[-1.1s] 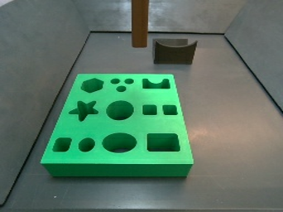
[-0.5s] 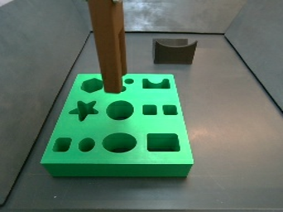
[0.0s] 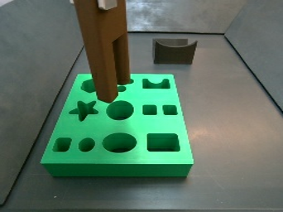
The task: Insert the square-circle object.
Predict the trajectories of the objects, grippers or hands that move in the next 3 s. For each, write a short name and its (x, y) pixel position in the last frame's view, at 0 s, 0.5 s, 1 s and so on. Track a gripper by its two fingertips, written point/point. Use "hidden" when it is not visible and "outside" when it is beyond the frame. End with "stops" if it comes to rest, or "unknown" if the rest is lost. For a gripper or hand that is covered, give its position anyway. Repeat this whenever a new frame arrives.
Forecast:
brown two-pronged square-circle peg: (105, 36) (99, 43) (76, 67) (47, 95) (37, 102) (49, 105) (59, 114)
gripper: (109, 4)/(79, 1) (96, 19)/(77, 11) (66, 60)/(61, 45) (9, 101)/(15, 80) (6, 106)/(20, 84) (21, 106)/(35, 84) (32, 119)/(45, 98)

